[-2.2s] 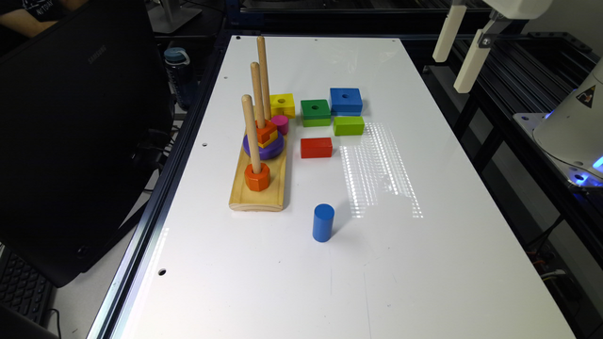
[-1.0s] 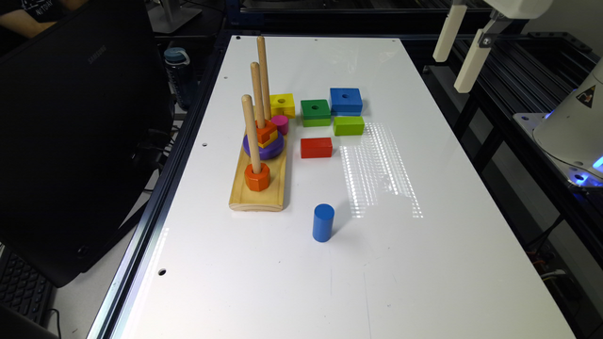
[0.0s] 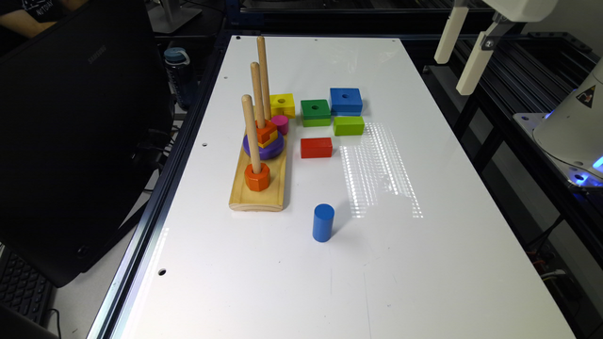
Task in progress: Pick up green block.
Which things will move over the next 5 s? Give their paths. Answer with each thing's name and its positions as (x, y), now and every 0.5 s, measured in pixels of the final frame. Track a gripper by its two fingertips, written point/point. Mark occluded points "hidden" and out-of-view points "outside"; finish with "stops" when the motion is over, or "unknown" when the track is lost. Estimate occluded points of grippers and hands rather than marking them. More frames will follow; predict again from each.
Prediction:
white robot gripper: (464, 92)/(441, 62) (461, 91)/(439, 60) (456, 87)/(435, 57) (442, 83)/(424, 54) (424, 79)/(408, 52) (401, 73)/(388, 47) (381, 67)/(370, 42) (369, 57)/(360, 35) (355, 57)/(348, 34) (346, 55)/(340, 33) (345, 53)/(339, 31)

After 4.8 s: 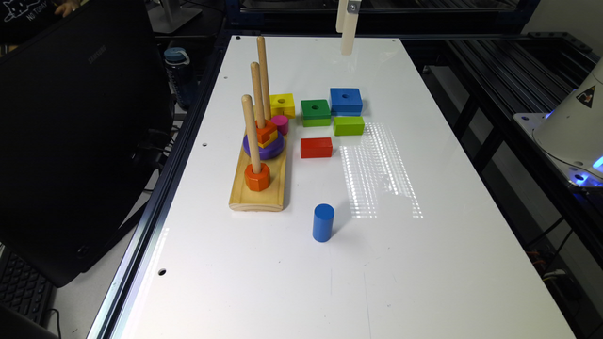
white robot gripper: (346, 54)/(339, 32) (345, 52)/(339, 30) (341, 62)/(335, 40) (338, 72)/(333, 49) (336, 81)/(331, 58) (332, 80)/(328, 58) (328, 91)/(324, 67) (327, 99)/(322, 76) (324, 106)/(320, 82) (315, 106)/(313, 82) (314, 112)/(312, 88)

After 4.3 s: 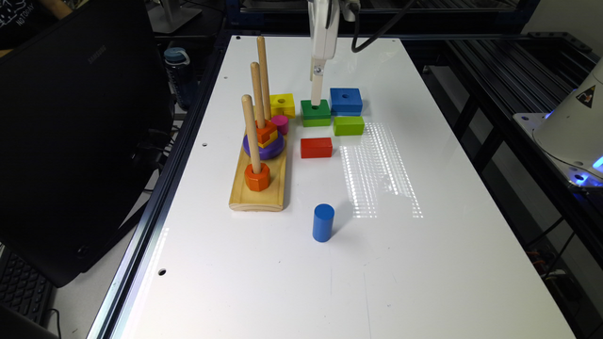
white robot gripper: (315, 104)/(313, 80) (314, 110)/(313, 86) (314, 116)/(312, 92) (314, 121)/(312, 98) (313, 126)/(311, 102) (313, 131)/(311, 107) stops

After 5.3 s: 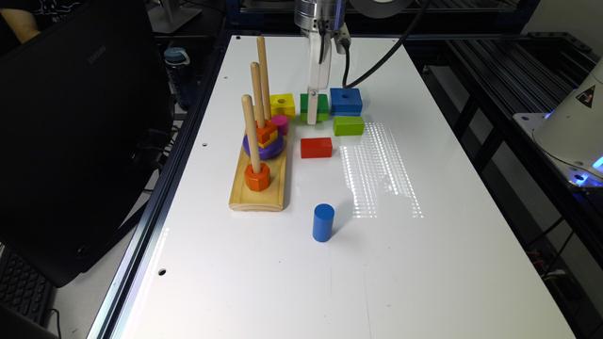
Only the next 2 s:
two-tone green block with hole: (314, 107) (316, 94) (317, 82) (318, 69) (320, 49)
white robot gripper: (312, 123)/(311, 107) (313, 110)/(312, 95) (314, 98)/(313, 83) (315, 86)/(314, 71) (316, 66)/(315, 52)

